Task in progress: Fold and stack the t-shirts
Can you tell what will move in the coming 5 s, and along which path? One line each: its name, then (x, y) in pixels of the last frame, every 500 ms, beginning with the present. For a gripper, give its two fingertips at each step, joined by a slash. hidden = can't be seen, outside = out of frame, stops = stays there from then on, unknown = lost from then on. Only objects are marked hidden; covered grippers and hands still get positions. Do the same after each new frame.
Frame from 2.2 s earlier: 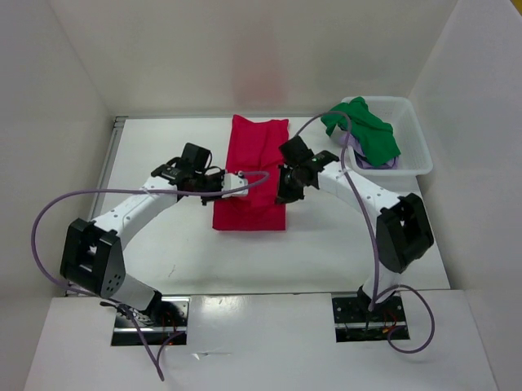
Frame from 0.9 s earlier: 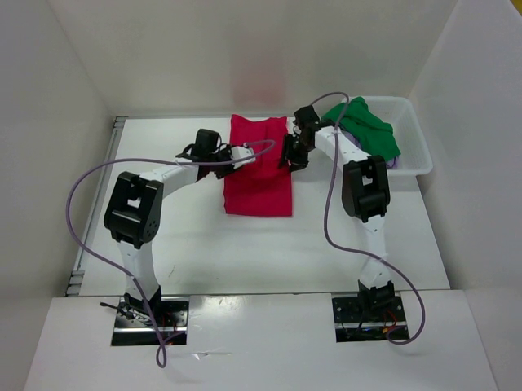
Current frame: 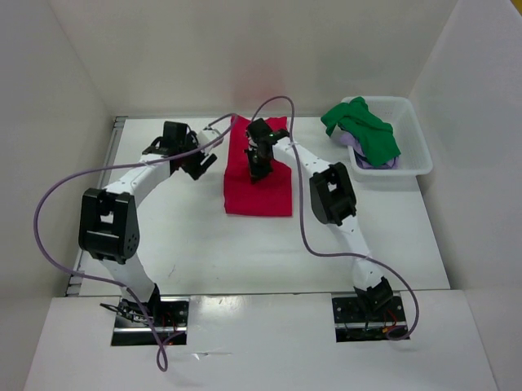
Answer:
red t-shirt: (259, 166) (259, 166) (259, 166) (259, 166) (258, 166) (258, 175) (260, 193) (261, 207) (262, 209) (260, 204) (259, 198)
robot's left gripper: (194, 157)/(206, 171) (212, 176)/(219, 194) (227, 205)/(226, 229) (230, 198)/(229, 214) (233, 212)/(233, 215) (232, 217)/(232, 217) (223, 240)/(223, 240) (224, 224)/(224, 224) (236, 192)/(236, 192) (236, 175)/(236, 175) (237, 165)/(237, 165)
robot's right gripper: (252, 182)/(252, 182) (262, 156)/(262, 156) (284, 186)/(299, 187) (282, 208)/(297, 211) (283, 212)/(289, 214) (285, 214)/(285, 214) (282, 241)/(282, 241) (287, 244)/(287, 244) (295, 219)/(295, 219) (293, 196)/(293, 196) (292, 181)/(292, 181)

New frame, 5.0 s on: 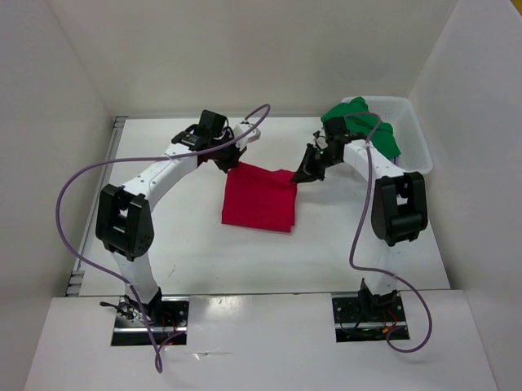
red t-shirt: (259, 198) (264, 193) (264, 190) (263, 189) (263, 188) (263, 185) (263, 185) (263, 185) (264, 185) (267, 186) (260, 181)
robot's left gripper: (237, 166)/(237, 166) (239, 169)/(239, 169) (229, 151)/(238, 161) (241, 162)/(245, 167) (237, 165)/(241, 168) (225, 152)/(232, 158) (228, 170)/(239, 179) (233, 190)/(245, 196) (224, 189)/(239, 195) (237, 193)/(243, 195) (235, 187)/(235, 187)
robot's right gripper: (292, 182)/(292, 182) (291, 170)/(291, 170) (292, 158)/(299, 163) (281, 169)/(281, 169) (282, 164)/(282, 164) (287, 157)/(287, 157) (291, 148)/(300, 152) (297, 158)/(307, 161) (301, 152)/(310, 156) stops

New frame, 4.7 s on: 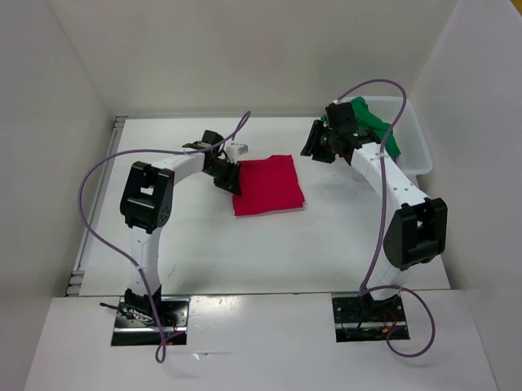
red t-shirt: (268, 186) (245, 175) (193, 158) (159, 147) (139, 140) stops
green t-shirt: (365, 130) (365, 130) (365, 130) (365, 130) (365, 130) (365, 130) (365, 130) (365, 128) (364, 124) (319, 107) (256, 181)
purple t-shirt: (370, 150) (370, 150) (370, 150) (370, 150) (370, 150) (370, 150) (370, 150) (371, 149) (371, 148) (390, 153) (406, 155)
robot's left gripper: (240, 195)/(240, 195) (220, 178)/(220, 178) (164, 162)/(164, 162) (131, 142)/(131, 142) (116, 143)/(116, 143) (103, 141)/(118, 144) (115, 105)/(140, 112) (164, 142)/(184, 151) (161, 140)/(182, 149) (159, 132)/(181, 143) (138, 127)/(163, 137)
robot's right gripper: (302, 153)/(312, 157) (304, 156)/(314, 160) (299, 147)/(310, 149) (298, 152)/(309, 154) (301, 150)/(312, 152) (300, 151)/(313, 153) (351, 104)/(376, 114) (361, 128)/(380, 138) (378, 121)/(378, 121) (333, 42)/(333, 42) (278, 73)/(302, 75)

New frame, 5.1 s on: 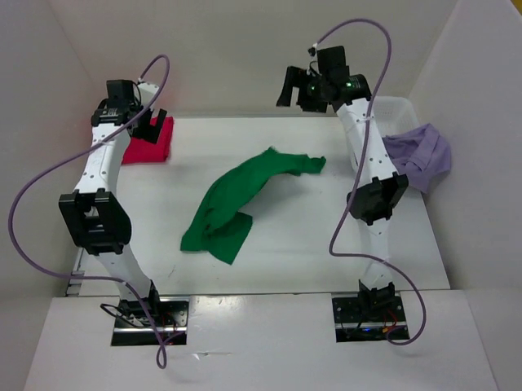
green t-shirt: (242, 200) (242, 195) (243, 191) (244, 186) (190, 152) (233, 212) (238, 225) (239, 225) (237, 225) (226, 200) (226, 200)
robot's left gripper: (130, 127)/(156, 136) (132, 143)/(158, 152) (118, 156)/(145, 161) (121, 155)/(147, 160) (104, 152)/(131, 154) (126, 136)/(151, 144) (185, 203)/(195, 225) (185, 203)/(198, 220) (186, 238)/(187, 238) (164, 173)/(178, 187) (137, 197)/(153, 207)
robot's right gripper: (278, 103)/(302, 107) (231, 212)/(253, 198) (214, 256)/(229, 237) (218, 244)/(218, 244) (186, 102)/(186, 102) (295, 125)/(295, 125) (302, 170)/(302, 170) (307, 149)/(307, 149) (311, 159)/(311, 159) (323, 171)/(323, 171) (326, 170)/(326, 170)

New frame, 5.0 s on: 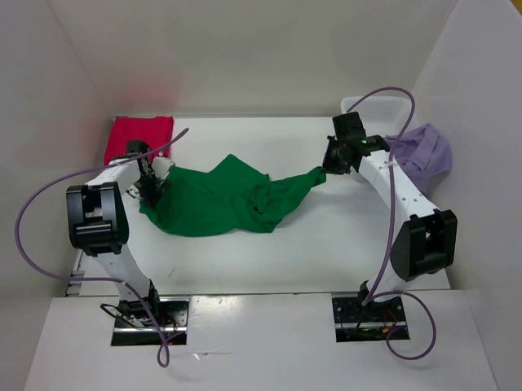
green t-shirt: (226, 200) (227, 200) (201, 180) (213, 189) (231, 199) (233, 197) (235, 195) (240, 200) (240, 148) (255, 171) (261, 184)
robot's left gripper: (137, 197)/(153, 207) (145, 207)/(145, 207) (74, 69)/(74, 69) (153, 101)/(153, 101) (156, 167)/(172, 179) (192, 224)/(197, 247) (189, 229)/(189, 229) (186, 195)/(186, 195) (145, 77)/(145, 77) (156, 189)/(156, 189) (152, 226)/(152, 226)
robot's right gripper: (326, 170)/(326, 170) (330, 168)/(330, 168) (345, 160)/(345, 160) (320, 176)/(320, 176) (326, 185)/(326, 185) (324, 187)/(324, 187) (325, 187)/(325, 187) (321, 195)/(321, 195) (363, 110)/(363, 110) (343, 188)/(343, 188) (338, 220)/(338, 220)

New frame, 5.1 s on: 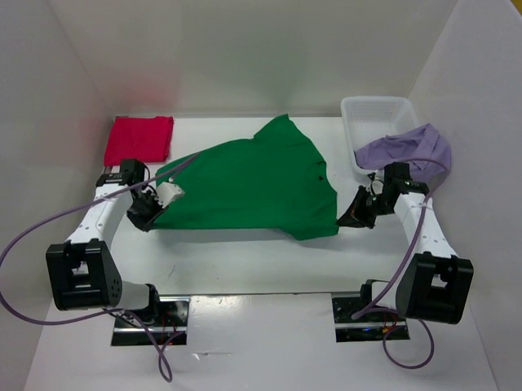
green t-shirt: (260, 184) (249, 187) (271, 88) (268, 149) (259, 200) (256, 212) (256, 210) (255, 210) (255, 210) (254, 211) (251, 212)
robot's left gripper: (149, 230)/(149, 230) (150, 203)/(150, 203) (141, 52)/(141, 52) (164, 172)/(164, 172) (156, 227)/(156, 227) (157, 237)/(157, 237) (159, 236)/(159, 236) (133, 216)/(151, 228) (147, 232)/(165, 242) (146, 231)/(165, 243) (139, 229)/(159, 242)
robot's right gripper: (337, 223)/(337, 223) (333, 199)/(333, 199) (389, 54)/(389, 54) (350, 184)/(350, 184) (338, 229)/(338, 229) (333, 228)/(333, 228) (334, 221)/(334, 221) (330, 202)/(354, 215) (328, 232)/(346, 254) (340, 236)/(342, 239) (321, 253)/(321, 253)

